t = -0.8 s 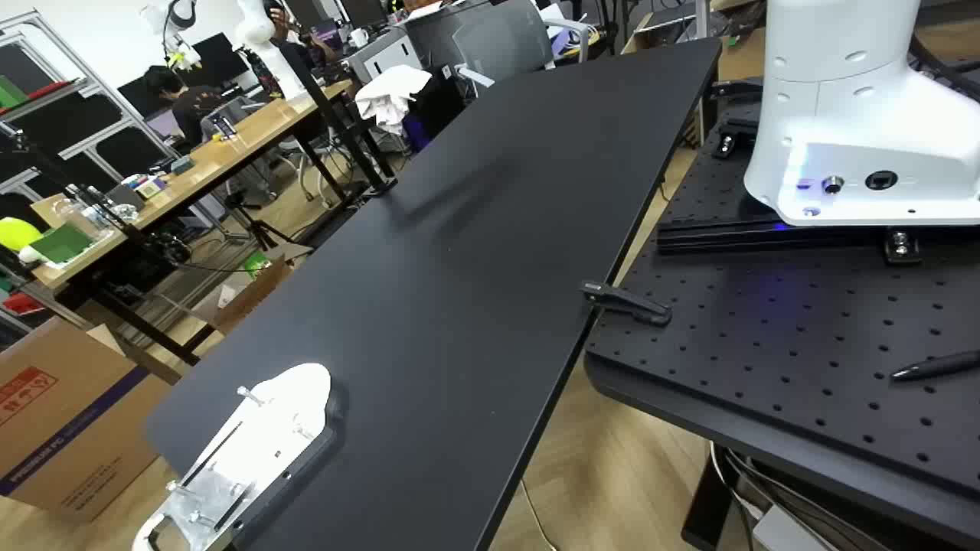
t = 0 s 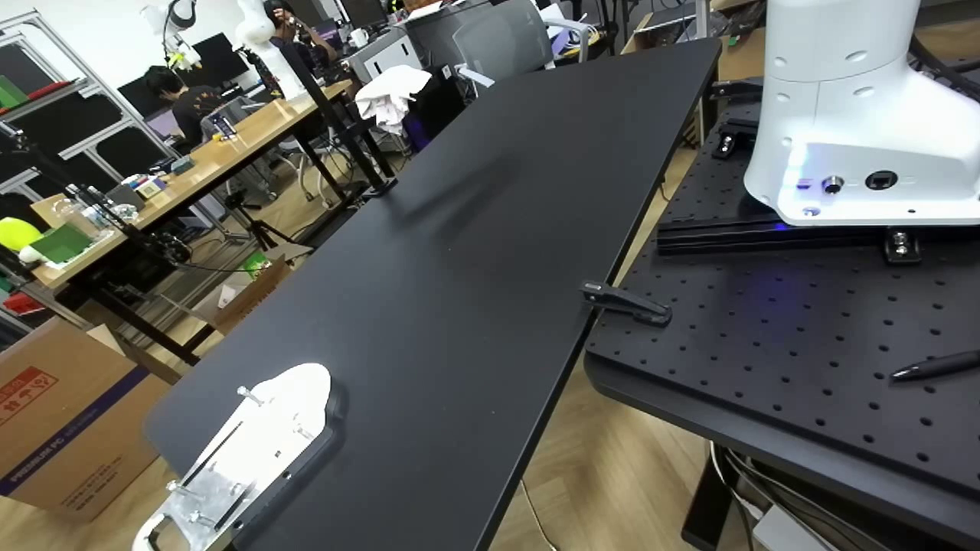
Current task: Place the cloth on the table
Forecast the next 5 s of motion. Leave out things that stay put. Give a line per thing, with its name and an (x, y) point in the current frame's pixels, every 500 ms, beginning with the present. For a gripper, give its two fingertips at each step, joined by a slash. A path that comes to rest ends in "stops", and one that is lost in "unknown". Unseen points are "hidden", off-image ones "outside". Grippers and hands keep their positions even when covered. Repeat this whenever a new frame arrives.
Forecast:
white patterned cloth: (392, 96) (392, 96) (392, 96) (392, 96) (392, 98) (392, 99) (392, 98) (394, 88) (406, 72) (439, 56) (457, 86)
black robot gripper: outside outside outside outside outside outside (390, 79)/(406, 70) (389, 64)/(399, 59) (387, 54)/(394, 51) outside (440, 44)/(448, 41)

